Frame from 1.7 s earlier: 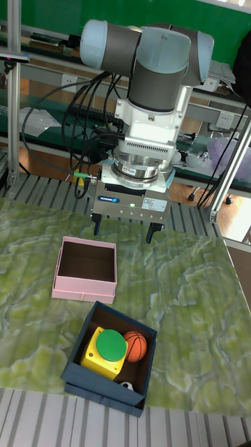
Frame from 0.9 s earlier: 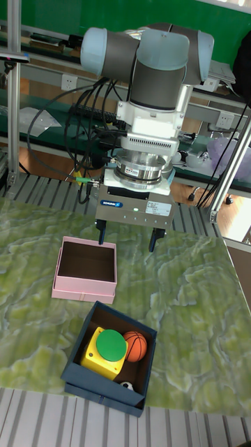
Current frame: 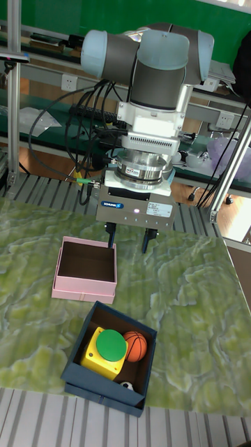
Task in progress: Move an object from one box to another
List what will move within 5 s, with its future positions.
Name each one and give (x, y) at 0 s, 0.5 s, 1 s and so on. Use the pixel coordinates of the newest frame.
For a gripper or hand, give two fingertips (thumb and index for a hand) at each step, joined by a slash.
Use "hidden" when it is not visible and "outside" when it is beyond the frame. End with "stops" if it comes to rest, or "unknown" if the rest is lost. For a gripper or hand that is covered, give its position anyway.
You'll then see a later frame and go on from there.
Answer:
two-finger robot gripper: (110, 247)/(144, 253) (114, 248)/(137, 251) (117, 248)/(131, 250) (114, 246)/(132, 249) (108, 245)/(139, 249) (112, 246)/(136, 249) (116, 247)/(133, 249) (118, 247)/(132, 248) (117, 247)/(135, 248) (116, 246)/(137, 247) (117, 252)/(139, 251)

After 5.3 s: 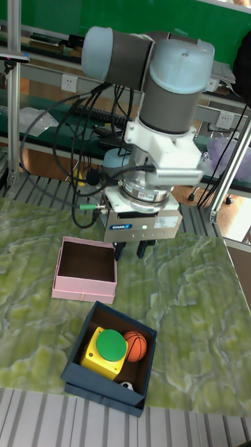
two-finger robot gripper: (118, 260)/(140, 258) (120, 275)/(142, 272) (122, 290)/(145, 286) (121, 305)/(146, 301) (113, 320)/(144, 318) (105, 334)/(143, 335) (96, 335)/(136, 342) (89, 331)/(129, 346) (88, 340)/(134, 360) (88, 343)/(135, 365) (89, 342)/(134, 363)

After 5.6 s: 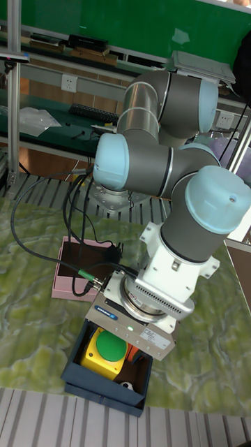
two-finger robot gripper: (90, 340)/(133, 362) (88, 342)/(131, 364) (87, 344)/(129, 366) (86, 345)/(128, 368) stops

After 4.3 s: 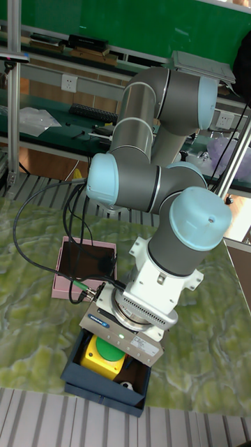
yellow switch box with green button: (105, 354) (105, 354) (105, 354) (105, 354) (105, 354) (104, 354) (102, 354) (100, 354) (102, 352) (105, 351) (108, 348)
two-finger robot gripper: (85, 346)/(127, 368) (85, 347)/(127, 369) (85, 346)/(126, 368) (84, 346)/(126, 367) (85, 346)/(126, 367) (84, 347)/(125, 369) (82, 349)/(122, 369) (81, 350)/(118, 370) (83, 348)/(121, 367) (85, 346)/(124, 363) (88, 343)/(128, 359)
human hand: outside outside outside outside (65, 446)/(51, 434) (74, 410)/(58, 370) (81, 393)/(68, 345) (85, 388)/(77, 341) (66, 410)/(62, 373) (47, 432)/(46, 405) (36, 446)/(37, 424)

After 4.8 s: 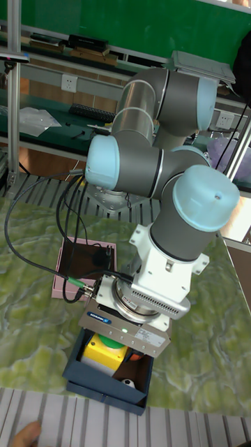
yellow switch box with green button: (106, 350) (111, 347) (116, 344) (120, 334) (123, 319) (123, 308) (122, 292) (122, 277) (120, 275) (118, 277) (118, 275)
two-finger robot gripper: (86, 345)/(125, 361) (91, 341)/(132, 357) (95, 337)/(139, 352) (99, 327)/(143, 341) (102, 313)/(147, 327) (103, 301)/(147, 314) (103, 287)/(145, 298) (103, 272)/(144, 282) (101, 270)/(142, 280) (99, 272)/(139, 281) (99, 270)/(139, 278)

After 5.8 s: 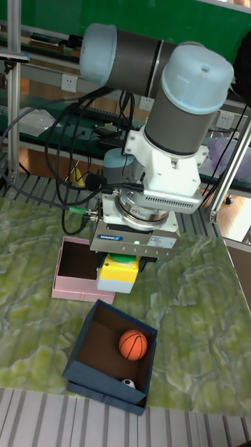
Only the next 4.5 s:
yellow switch box with green button: (118, 272) (114, 264) (110, 254) (110, 254) (110, 254) (109, 253) (106, 252) (103, 251) (102, 257) (101, 261)
two-finger robot gripper: (100, 267)/(140, 272) (97, 260)/(135, 264) (92, 251)/(129, 255) (93, 251)/(129, 254) (93, 252)/(130, 253) (92, 251)/(129, 252) (90, 249)/(125, 251) (88, 248)/(121, 251) (87, 253)/(120, 256) (86, 257)/(119, 260)

